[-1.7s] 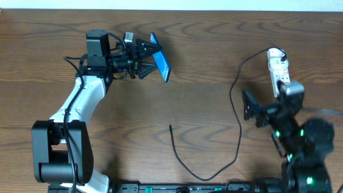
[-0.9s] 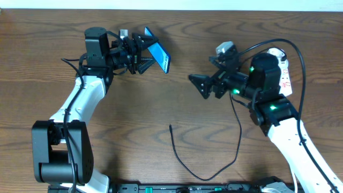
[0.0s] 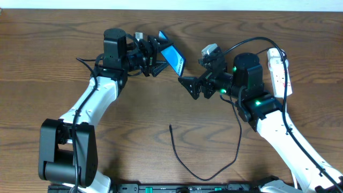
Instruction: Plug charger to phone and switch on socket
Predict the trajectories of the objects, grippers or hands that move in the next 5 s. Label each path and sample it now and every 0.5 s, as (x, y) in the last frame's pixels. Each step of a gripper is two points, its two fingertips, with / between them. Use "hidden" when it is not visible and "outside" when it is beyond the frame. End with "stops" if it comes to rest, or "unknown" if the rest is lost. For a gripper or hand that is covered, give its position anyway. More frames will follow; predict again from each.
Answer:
blue Galaxy phone: (172, 54) (175, 53) (178, 53) (183, 54) (186, 55) (186, 55) (186, 56) (186, 57) (199, 53) (200, 50) (188, 52)
robot's left gripper: (169, 59)/(172, 43) (169, 57)/(172, 40) (177, 60)/(181, 43) (182, 62)/(186, 45) (183, 62)/(188, 46) (184, 63)/(189, 46) (184, 63)/(189, 46) (184, 64)/(190, 45) (179, 63)/(183, 43) (170, 60)/(173, 40) (169, 59)/(172, 39)
robot's right gripper: (177, 80)/(196, 63) (177, 79)/(196, 61) (175, 74)/(193, 58) (175, 69)/(191, 57) (178, 66)/(187, 60) (182, 63)/(186, 61) (187, 60)/(187, 60) (186, 62)/(186, 62) (200, 56)/(200, 56) (201, 53)/(201, 53) (187, 56)/(187, 56)

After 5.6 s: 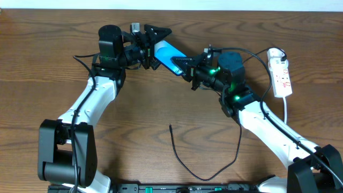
blue Galaxy phone: (171, 58) (171, 57) (171, 56) (171, 56) (170, 55) (170, 55) (170, 54) (170, 54) (171, 54) (171, 54) (154, 54)
robot's left gripper: (168, 50)/(170, 31) (168, 50)/(170, 30) (169, 49)/(171, 33) (170, 46)/(170, 37) (170, 44)/(170, 38) (170, 44)/(170, 39) (170, 43)/(170, 39) (170, 42)/(170, 40) (170, 42)/(170, 41) (170, 41)/(170, 41) (155, 38)/(155, 37)
robot's right gripper: (170, 61)/(170, 61) (170, 60)/(170, 60) (170, 59)/(170, 59) (170, 59)/(170, 59) (169, 58)/(169, 58) (168, 58)/(168, 58) (168, 58)/(168, 58) (168, 57)/(168, 58) (168, 57)/(168, 59) (165, 53)/(166, 65) (166, 50)/(168, 67)

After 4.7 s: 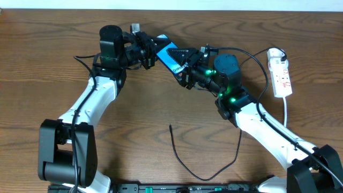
blue Galaxy phone: (171, 54) (143, 54) (118, 55) (104, 63) (100, 65) (100, 65) (99, 65) (96, 65) stops
robot's left gripper: (169, 41)/(169, 40) (140, 36)/(140, 35) (116, 42)/(116, 41) (102, 47)/(101, 47) (99, 48)/(99, 48) (99, 48)/(99, 48) (99, 48)/(98, 48) (95, 48)/(95, 48) stops
robot's right gripper: (165, 52)/(166, 65) (165, 49)/(169, 69) (163, 57)/(173, 70) (162, 77)/(179, 82) (174, 112)/(198, 112) (172, 116)/(196, 113) (162, 132)/(186, 125) (162, 137)/(184, 130) (165, 135)/(180, 131) (167, 135)/(179, 132) (168, 135)/(178, 133)

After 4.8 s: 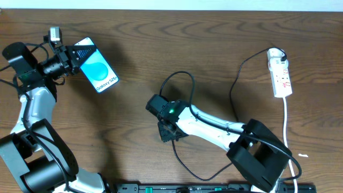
blue Galaxy phone: (96, 65) (94, 65) (93, 65) (92, 65) (92, 65) (92, 65) (89, 65) (84, 66) (84, 64) (86, 61) (92, 50)
black charger cable: (241, 131) (241, 131) (241, 131) (241, 131) (241, 131) (241, 131) (239, 130) (237, 129) (231, 124) (224, 119) (216, 111)
robot's left gripper: (95, 48)/(95, 48) (91, 48)/(91, 48) (90, 48)/(90, 48) (90, 48)/(90, 48) (90, 48)/(90, 48) (90, 48)/(90, 48) (90, 48)/(90, 48) (81, 49)/(81, 49) (80, 49)/(80, 49) (83, 45)/(83, 45) (88, 30)/(88, 30)
robot's right gripper: (168, 135)/(179, 133) (167, 135)/(178, 132) (169, 134)/(175, 132) (168, 133)/(174, 132) (168, 133)/(173, 132) (170, 133)/(172, 133) (171, 133)/(171, 133) (164, 125)/(164, 125) (146, 110)/(146, 110) (140, 98)/(140, 98) (132, 85)/(132, 85)

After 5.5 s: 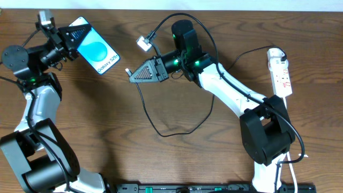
blue Galaxy phone: (94, 46) (98, 48) (99, 50) (109, 53) (111, 54) (112, 55) stops
robot's left gripper: (91, 27)/(90, 27) (96, 31)/(95, 31) (96, 32)/(96, 32) (108, 36)/(108, 36) (110, 37)/(110, 37) (111, 39)/(111, 38) (114, 39)/(114, 39) stops
robot's right gripper: (130, 82)/(130, 82) (134, 90)/(134, 90) (136, 93)/(136, 93) (134, 95)/(134, 95) (132, 92)/(132, 92) stops

